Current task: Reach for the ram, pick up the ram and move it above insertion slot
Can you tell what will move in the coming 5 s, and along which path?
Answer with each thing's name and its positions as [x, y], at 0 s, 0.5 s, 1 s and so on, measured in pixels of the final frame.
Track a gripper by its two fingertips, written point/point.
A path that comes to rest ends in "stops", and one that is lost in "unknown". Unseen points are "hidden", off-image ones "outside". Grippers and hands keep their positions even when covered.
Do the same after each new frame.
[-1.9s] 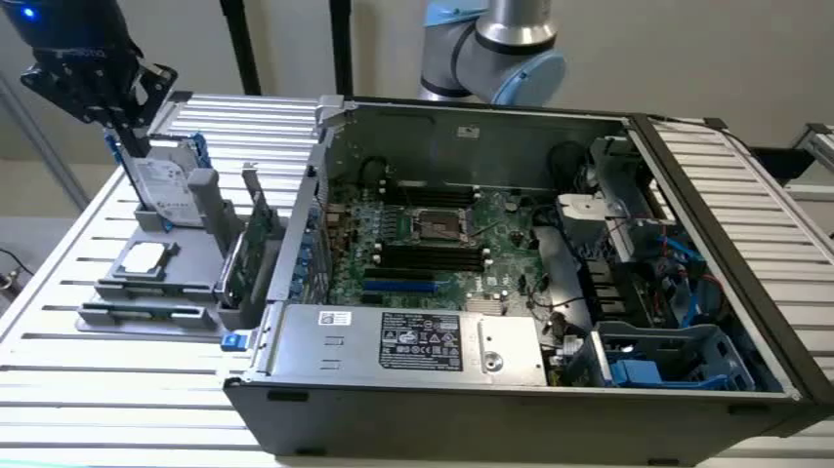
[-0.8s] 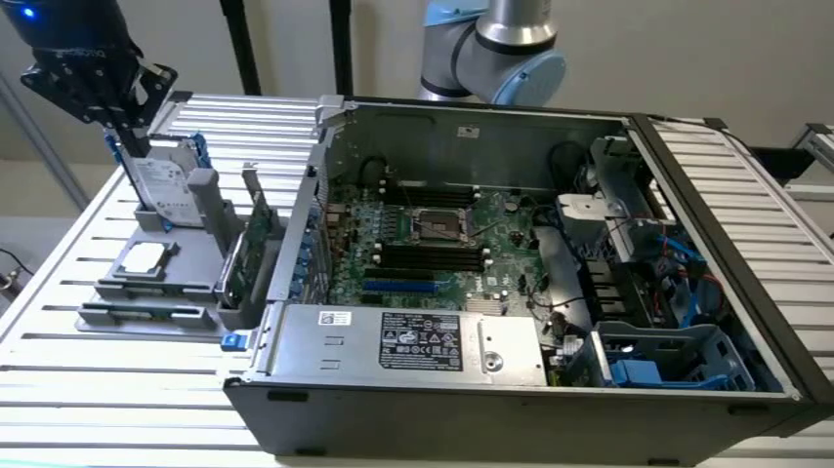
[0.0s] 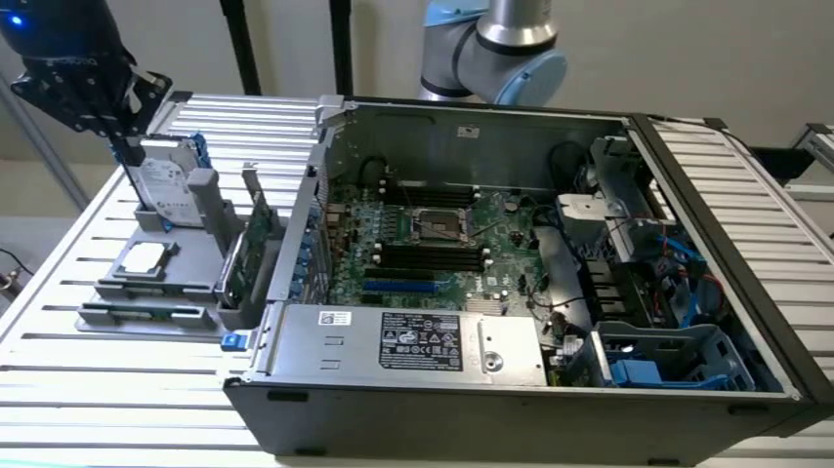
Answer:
gripper: [140, 159]/[139, 159] [131, 175]/[131, 175] [124, 193]/[123, 193] [115, 212]/[115, 212] [114, 216]/[113, 216] stops

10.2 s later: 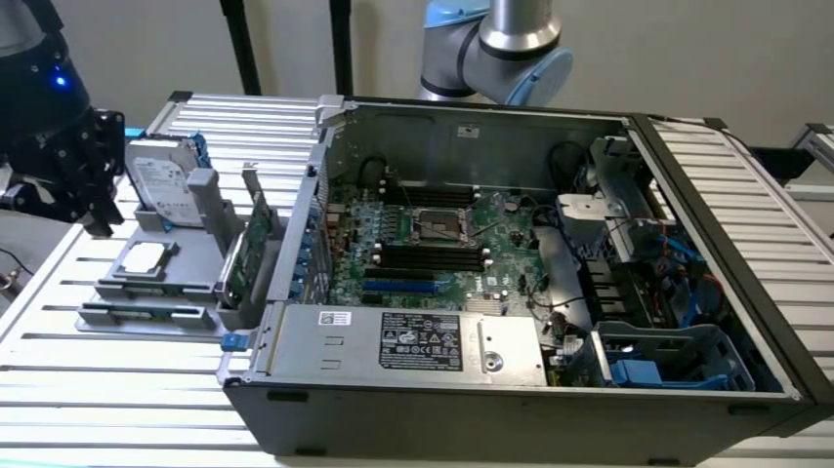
gripper: [111, 228]/[108, 232] [119, 225]/[104, 243] [123, 230]/[107, 250] [127, 236]/[110, 256] [130, 242]/[114, 262] [133, 248]/[118, 268] [136, 254]/[121, 274] [139, 260]/[124, 280] [142, 265]/[127, 285] [144, 271]/[130, 291] [146, 277]/[132, 296]

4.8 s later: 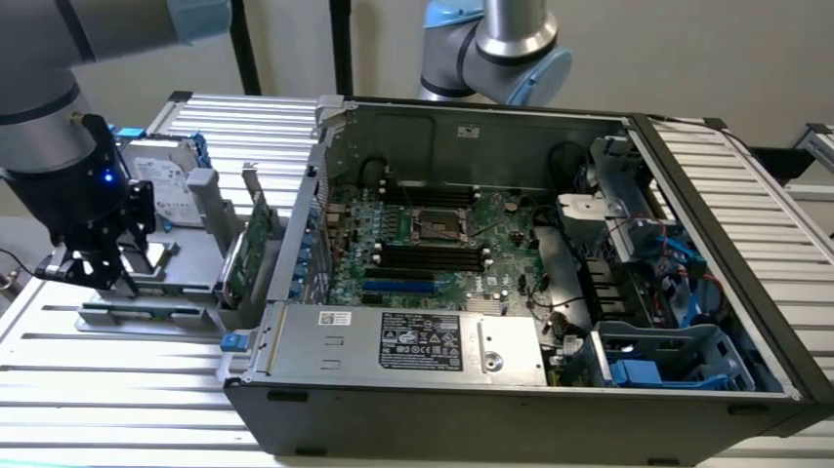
gripper: [145, 274]/[131, 294] [147, 280]/[133, 300] [149, 286]/[135, 306] [151, 292]/[138, 311] [153, 297]/[140, 317] [156, 301]/[143, 321] [156, 305]/[145, 325] [157, 306]/[146, 325] [157, 305]/[146, 325] [155, 310]/[149, 320] [153, 314]/[151, 316]

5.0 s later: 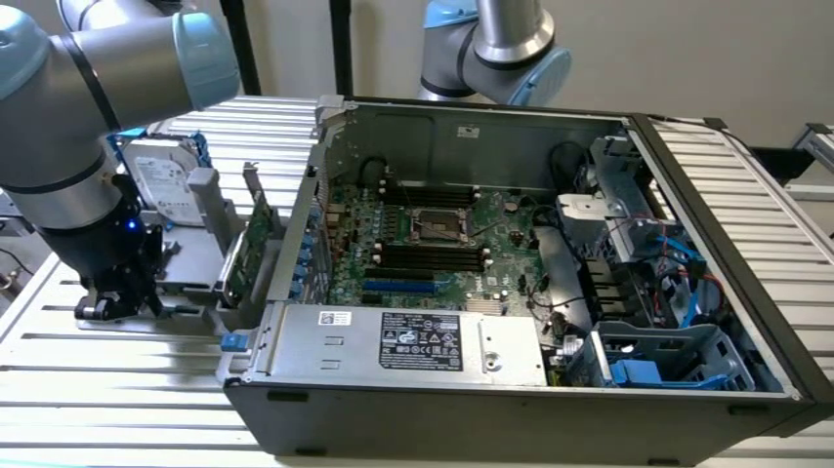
green RAM stick: [146, 313] [146, 312] [145, 310] [142, 304] [138, 297] [132, 285] [126, 273] [123, 259] [123, 245] [129, 234] [141, 225]
gripper: [153, 314]/[151, 316] [153, 314]/[152, 316] [151, 311]/[150, 314] [148, 306]/[147, 309] [143, 299]/[142, 302] [136, 288]/[134, 290] [133, 274]/[131, 277] [132, 260]/[131, 263] [132, 245]/[131, 248] [140, 235]/[139, 238] [157, 227]/[155, 230]

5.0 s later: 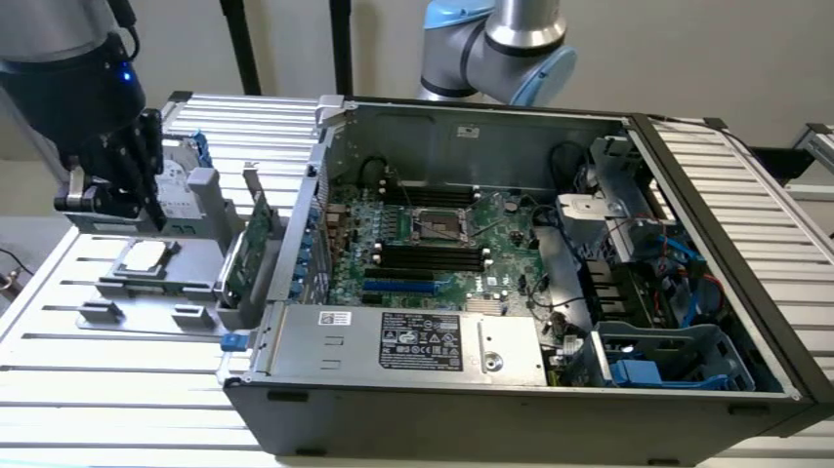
green RAM stick: [141, 225] [159, 215] [175, 208] [194, 201] [214, 197] [233, 195] [257, 195] [279, 195] [299, 196] [319, 196] [331, 196]
gripper: [157, 227]/[155, 230] [174, 217]/[173, 220] [192, 208]/[191, 211] [212, 202]/[211, 204] [233, 197]/[232, 200] [253, 196]/[252, 199] [275, 196]/[275, 199] [298, 196]/[298, 199] [319, 196]/[319, 199] [338, 197]/[338, 199] [357, 197]/[357, 200]

